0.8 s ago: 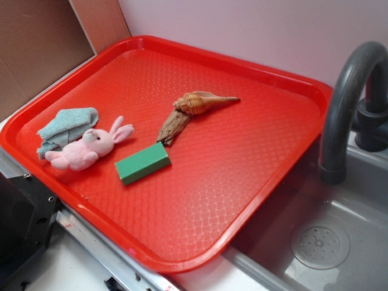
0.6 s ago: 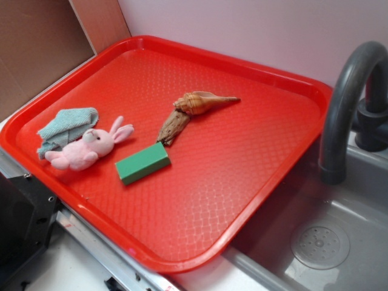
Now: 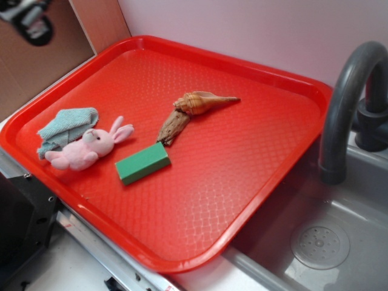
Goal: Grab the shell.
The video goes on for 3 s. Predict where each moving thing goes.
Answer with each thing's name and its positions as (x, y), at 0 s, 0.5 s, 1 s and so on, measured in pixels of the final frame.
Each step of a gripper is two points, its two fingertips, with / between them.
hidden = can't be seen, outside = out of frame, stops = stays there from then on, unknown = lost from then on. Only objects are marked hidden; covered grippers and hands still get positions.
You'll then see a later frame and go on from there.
brown spiral seashell: (202, 102) (202, 102) (202, 102) (202, 102) (194, 87) (170, 51) (146, 15)
black robot gripper: (42, 42)/(5, 15) (124, 73)/(84, 39) (185, 102)/(148, 64) (209, 123)/(182, 88) (199, 111)/(175, 84) (177, 73)/(146, 52) (156, 36)/(117, 19)

